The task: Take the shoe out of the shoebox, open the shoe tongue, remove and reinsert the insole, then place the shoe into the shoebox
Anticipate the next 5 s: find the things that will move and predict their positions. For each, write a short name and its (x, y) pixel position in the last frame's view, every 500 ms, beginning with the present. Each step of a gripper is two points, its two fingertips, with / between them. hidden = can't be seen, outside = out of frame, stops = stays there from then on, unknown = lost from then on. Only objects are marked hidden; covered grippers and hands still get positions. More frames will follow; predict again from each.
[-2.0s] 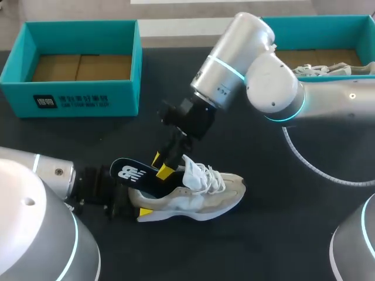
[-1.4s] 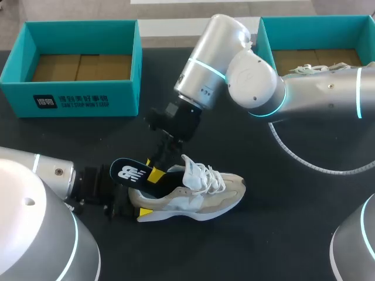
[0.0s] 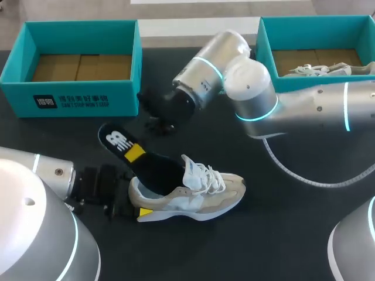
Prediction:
black and blue insole: (147, 163) (145, 154) (143, 145) (145, 130) (156, 110) (178, 98) (199, 99) (212, 97) (230, 92) (231, 94) (232, 100)
robot's right gripper: (128, 164)/(127, 164) (116, 130)/(116, 130) (122, 131)/(122, 131) (123, 125)/(123, 125) (133, 94)/(133, 95) (156, 80)/(156, 80) (175, 83)/(175, 83) (187, 76)/(188, 76) (212, 66)/(212, 66) (209, 70)/(210, 70) (212, 76)/(212, 76)

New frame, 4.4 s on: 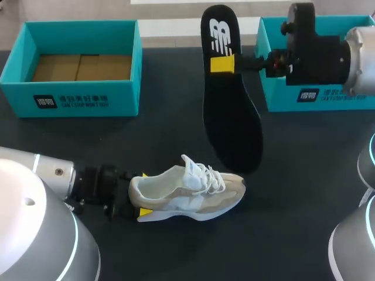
black and blue insole: (230, 93) (232, 100) stops
robot's left gripper: (153, 188)/(152, 212) (153, 188)/(152, 212) (153, 188)/(152, 212) (153, 188)/(152, 212) (147, 183)/(146, 212) (145, 179)/(144, 208) (144, 176)/(145, 203) (148, 171)/(153, 196) (151, 171)/(155, 198) (157, 166)/(162, 193) (168, 163)/(172, 186)
robot's right gripper: (210, 69)/(210, 69) (211, 76)/(211, 76) stops

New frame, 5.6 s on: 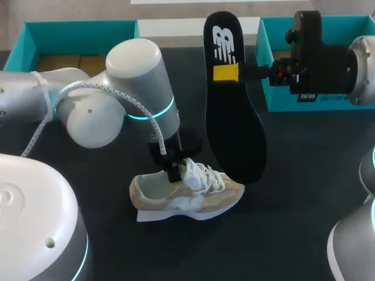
beige and white sneaker: (186, 193) (184, 190) (182, 181) (175, 168) (173, 157) (173, 154) (174, 154) (186, 165) (189, 176) stops
robot's left gripper: (176, 179)/(178, 185) (177, 179)/(177, 180) (177, 170)/(177, 170) (175, 162)/(175, 163) (173, 148)/(172, 148) (179, 144)/(178, 144) (183, 148)/(182, 148) (194, 157)/(192, 157) (197, 170)/(195, 170) (207, 168)/(193, 164) (219, 139)/(188, 137)

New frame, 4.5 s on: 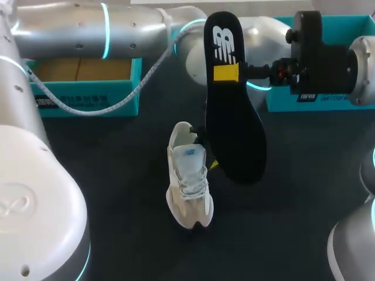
black and blue insole: (233, 100) (233, 100) (246, 96) (261, 87) (268, 75) (261, 75) (243, 76) (225, 78) (207, 79) (193, 80) (188, 79)
robot's left gripper: (207, 168)/(193, 164) (219, 139)/(188, 137) (216, 116)/(184, 114) (207, 92)/(174, 96) (197, 75)/(167, 84) (189, 74)/(163, 85) (180, 67)/(161, 87) (173, 67)/(163, 92) (178, 69)/(176, 87) (185, 73)/(184, 87) (187, 79)/(187, 81)
robot's right gripper: (213, 77)/(213, 77) (213, 77)/(213, 77) (224, 67)/(224, 67) (253, 57)/(253, 58) (255, 47)/(256, 48) (251, 48)/(251, 49) (246, 49)/(246, 50) (222, 53)/(222, 54) (200, 54)/(200, 55) (183, 55)/(183, 56) (179, 57)/(179, 58)

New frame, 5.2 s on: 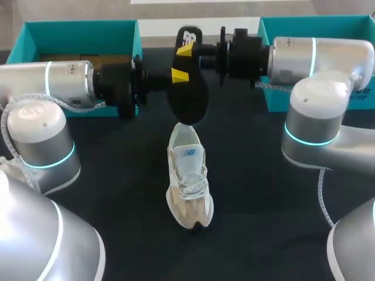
black and blue insole: (188, 78) (173, 80) (164, 82) (163, 86) (162, 88) (162, 81) (161, 74) (159, 74) (160, 78) (163, 88) (169, 100)
robot's left gripper: (188, 81)/(188, 82) (171, 78)/(171, 80) (163, 81)/(163, 83) (164, 84)/(164, 86) (164, 87)/(164, 89) (164, 87)/(164, 90) (159, 78)/(159, 80) (159, 77)/(159, 77) (160, 76)/(160, 76) (163, 83)/(163, 82) (170, 91)/(169, 90)
robot's right gripper: (177, 55)/(178, 60) (195, 60)/(198, 82) (221, 63)/(223, 87) (222, 62)/(224, 87) (222, 62)/(223, 87) (222, 62)/(223, 87) (222, 62)/(223, 87) (222, 62)/(223, 87) (222, 62)/(223, 87) (222, 62)/(223, 87) (208, 68)/(222, 90)

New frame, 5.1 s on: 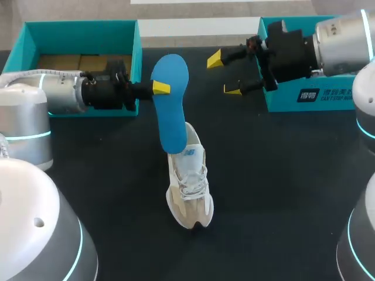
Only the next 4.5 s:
robot's right gripper: (208, 69)/(223, 90) (198, 73)/(224, 89) (183, 76)/(217, 86) (175, 73)/(212, 79) (158, 75)/(197, 78) (152, 83)/(191, 82) (150, 80)/(188, 80) (148, 80)/(187, 80) (161, 72)/(199, 76) (171, 81)/(205, 88)

